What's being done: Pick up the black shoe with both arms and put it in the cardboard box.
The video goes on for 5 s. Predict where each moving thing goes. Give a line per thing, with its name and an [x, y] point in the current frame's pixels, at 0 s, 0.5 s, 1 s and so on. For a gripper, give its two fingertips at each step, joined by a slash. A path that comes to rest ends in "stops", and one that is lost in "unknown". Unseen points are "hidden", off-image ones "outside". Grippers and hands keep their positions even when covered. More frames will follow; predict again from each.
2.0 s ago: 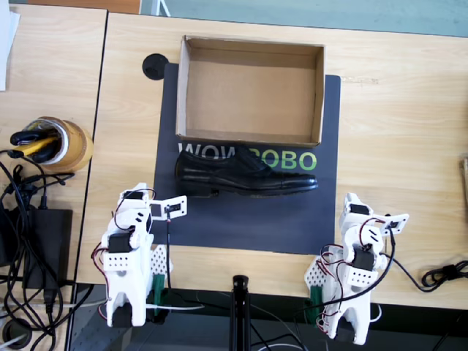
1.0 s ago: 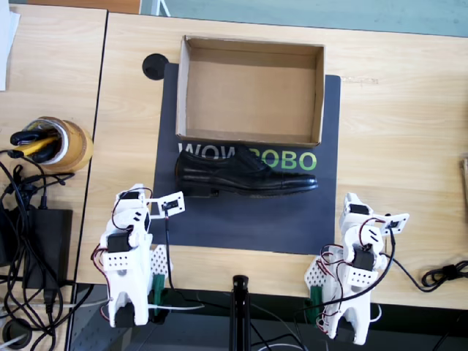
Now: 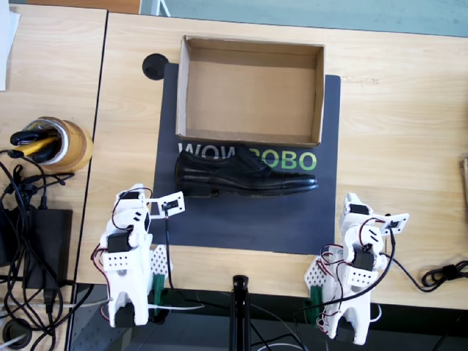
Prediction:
robot's left gripper: [144, 185]/[144, 185] [144, 185]/[144, 185] [145, 185]/[145, 185] [143, 184]/[143, 184] [138, 177]/[138, 177] [144, 176]/[144, 176] [158, 186]/[158, 186] [166, 194]/[172, 166] [175, 200]/[194, 160] [185, 199]/[204, 159] [188, 197]/[207, 159]
robot's right gripper: [351, 199]/[351, 198] [351, 199]/[351, 198] [351, 199]/[351, 198] [356, 197]/[356, 197] [362, 192]/[362, 192] [354, 190]/[354, 189] [334, 196]/[334, 196] [330, 200]/[316, 178] [324, 196]/[304, 170] [320, 193]/[301, 168] [316, 192]/[301, 171]

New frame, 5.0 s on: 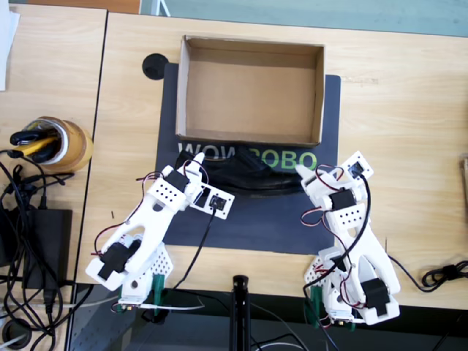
black leather shoe: [242, 175] [242, 170] [241, 165] [243, 151] [246, 125] [248, 104] [247, 96] [243, 87] [248, 105] [250, 110] [250, 110]
robot's left gripper: [188, 197]/[207, 159] [189, 195]/[204, 167] [188, 192]/[205, 165] [186, 166]/[200, 136] [188, 139]/[197, 108] [193, 116]/[201, 85] [190, 104]/[196, 73] [183, 107]/[187, 69] [173, 108]/[177, 60] [165, 107]/[165, 101] [136, 129]/[136, 129]
robot's right gripper: [316, 192]/[301, 171] [311, 193]/[303, 181] [313, 189]/[305, 176] [321, 168]/[317, 156] [328, 141]/[327, 130] [328, 125]/[327, 114] [325, 115]/[325, 104] [330, 117]/[329, 92] [330, 118]/[329, 85] [342, 116]/[342, 112] [372, 135]/[372, 135]

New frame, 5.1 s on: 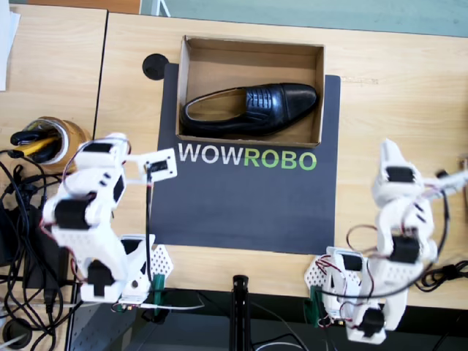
robot's left gripper: [129, 134]/[129, 134] [124, 169]/[124, 169] [134, 183]/[134, 183] [141, 183]/[141, 183] stops
robot's right gripper: [380, 141]/[380, 141] [401, 184]/[401, 184] [391, 195]/[391, 195] [367, 188]/[367, 188] [349, 194]/[349, 194] [348, 195]/[349, 195] [355, 196]/[355, 196] stops

